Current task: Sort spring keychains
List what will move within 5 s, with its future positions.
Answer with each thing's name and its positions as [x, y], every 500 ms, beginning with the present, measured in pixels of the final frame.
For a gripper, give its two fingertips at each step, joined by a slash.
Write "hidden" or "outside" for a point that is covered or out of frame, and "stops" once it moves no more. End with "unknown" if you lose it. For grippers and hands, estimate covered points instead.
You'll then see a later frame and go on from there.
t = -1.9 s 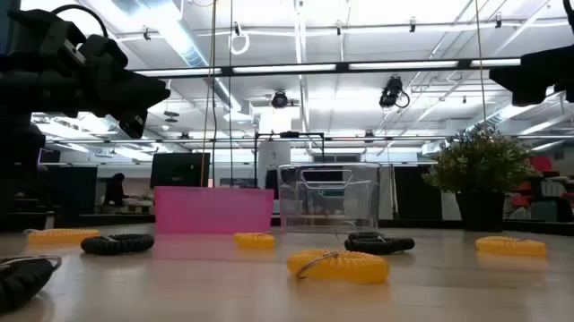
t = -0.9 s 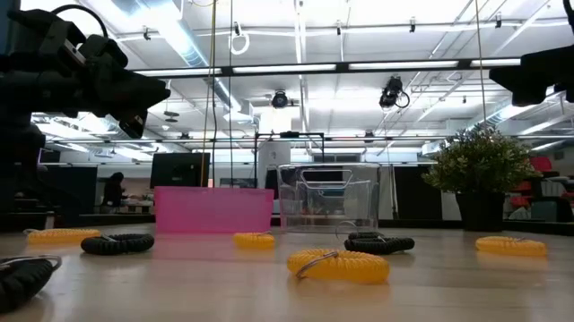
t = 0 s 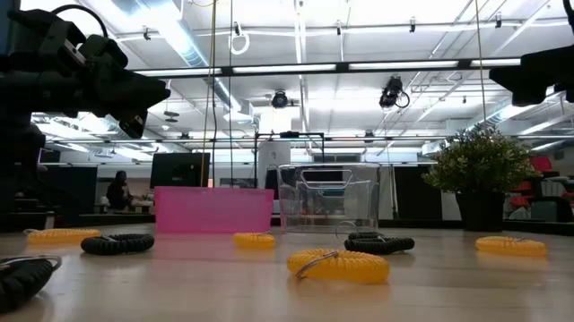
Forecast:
robot's right gripper: [521, 64]/[491, 75] [521, 63]/[491, 75] [521, 64]/[491, 75] [521, 64]/[491, 75] [521, 64]/[491, 75] [521, 63]/[491, 74] outside outside outside outside outside/[447, 9]

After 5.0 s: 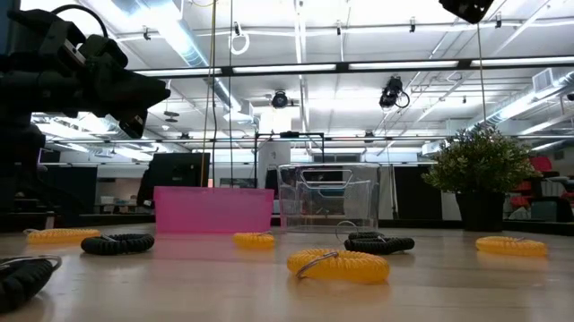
orange spring keychain: [511, 246] [511, 246] [511, 246] [511, 246] [511, 246] [511, 246] [511, 246] [526, 248] [406, 144] [334, 85] [334, 99]
robot's right gripper: outside/[447, 9] [505, 60]/[480, 87] [525, 124]/[496, 142] [513, 143]/[486, 160] [498, 157]/[471, 166] [509, 251]/[480, 245] [512, 253]/[481, 247] [527, 258]/[526, 258] [373, 137]/[373, 137] [334, 61]/[334, 61] [339, 87]/[339, 87]

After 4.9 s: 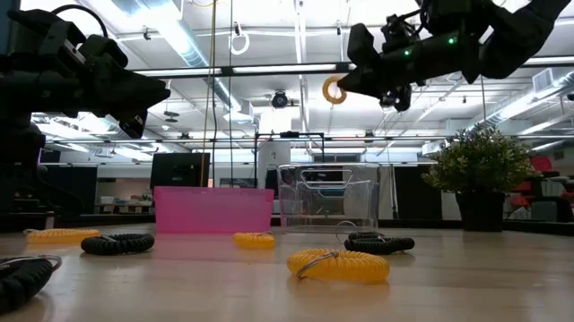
orange spring keychain: [335, 89] [330, 136] [326, 182] [322, 228] stops
robot's right gripper: [338, 85]/[338, 85] [339, 89]/[339, 89] [336, 89]/[342, 93] [334, 87]/[344, 95] [330, 77]/[338, 87] [320, 39]/[327, 50] outside/[318, 14] outside [405, 16]/[385, 45] [443, 169]/[405, 178] outside/[391, 309]

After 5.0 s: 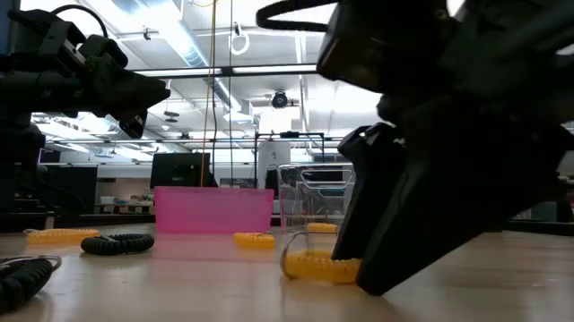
orange spring keychain: [332, 266] [339, 217] [350, 145] [369, 16] [362, 39] [350, 56] [337, 73] [328, 85] [331, 89] [337, 215] [346, 223]
robot's right gripper: outside/[391, 309] [418, 315]/[415, 313] [377, 120]/[376, 120] [382, 19]/[382, 19] [367, 49]/[367, 49] [348, 104]/[348, 104] [321, 105]/[321, 105] [328, 82]/[328, 82] [330, 86]/[331, 86] [329, 90]/[336, 92] [329, 90]/[337, 92]

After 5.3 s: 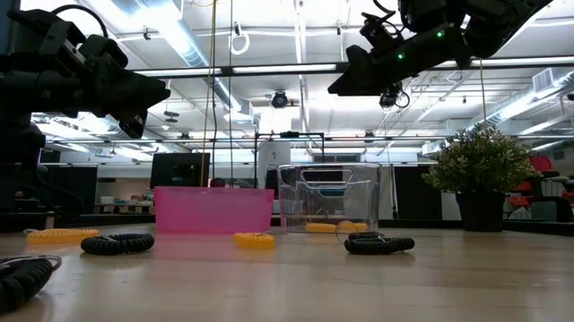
robot's left gripper: [167, 92]/[163, 85] [167, 92]/[163, 85] [167, 92]/[163, 85] [167, 92]/[163, 85] [167, 91]/[163, 84] [169, 88]/[165, 80] [169, 77]/[165, 68] [170, 66]/[166, 57] [152, 27]/[143, 15] [134, 66]/[125, 52] [118, 128]/[116, 119]
robot's right gripper: [329, 90]/[337, 92] [328, 90]/[337, 95] [350, 62]/[348, 73] [438, 22]/[423, 39] [490, 12]/[468, 30] [506, 23]/[484, 41] [512, 64]/[488, 79] [506, 62]/[485, 78] stops

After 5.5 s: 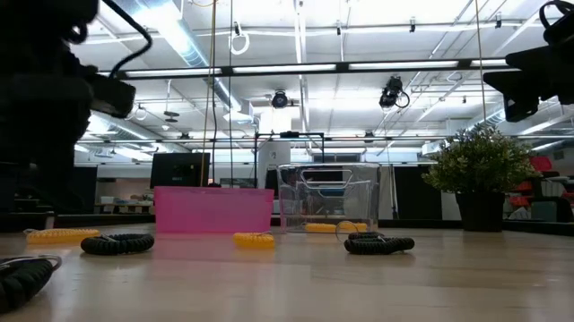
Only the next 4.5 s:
orange spring keychain: [63, 236] [65, 236] [67, 237] [69, 237] [70, 237] [70, 237] [67, 237] [63, 237] [153, 213] [265, 155]
robot's left gripper: [60, 194]/[61, 194] [70, 213]/[71, 214] [71, 229]/[72, 231] [74, 230]/[77, 231] [74, 230]/[78, 231] [82, 223]/[86, 223] [74, 237]/[78, 238] [77, 248]/[77, 249] [171, 202]/[171, 202] [267, 142]/[267, 142]

